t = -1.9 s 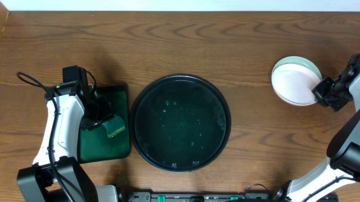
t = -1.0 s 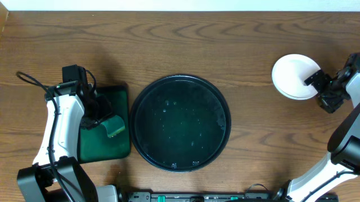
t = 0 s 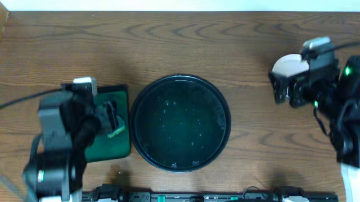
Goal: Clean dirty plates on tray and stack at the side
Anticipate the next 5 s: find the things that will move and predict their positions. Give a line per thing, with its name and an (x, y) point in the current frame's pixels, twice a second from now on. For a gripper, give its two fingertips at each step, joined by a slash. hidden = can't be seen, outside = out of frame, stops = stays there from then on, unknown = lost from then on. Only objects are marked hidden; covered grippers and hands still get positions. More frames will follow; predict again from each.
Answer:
robot's left gripper: (92, 106)/(113, 104) (69, 147)/(100, 150) (72, 163)/(108, 166) (78, 171)/(112, 174) stops
robot's right gripper: (268, 76)/(305, 63) (274, 115)/(313, 96) (275, 122)/(314, 103) (271, 137)/(307, 119) (269, 138)/(305, 119) (271, 131)/(308, 112) (264, 129)/(303, 110) (255, 120)/(290, 105) (253, 119)/(288, 105) (248, 120)/(279, 107) (246, 123)/(275, 112)

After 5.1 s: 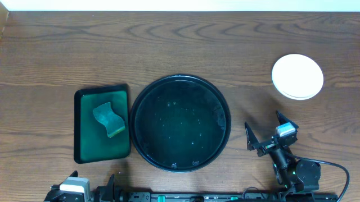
robot's left gripper: (78, 171)/(112, 174) (78, 171)/(112, 174) (78, 171)/(112, 174) (75, 159)/(110, 162) (85, 121)/(117, 124) (98, 109)/(125, 112) (103, 108)/(129, 111) (106, 111)/(131, 113) (106, 114)/(130, 115) stops

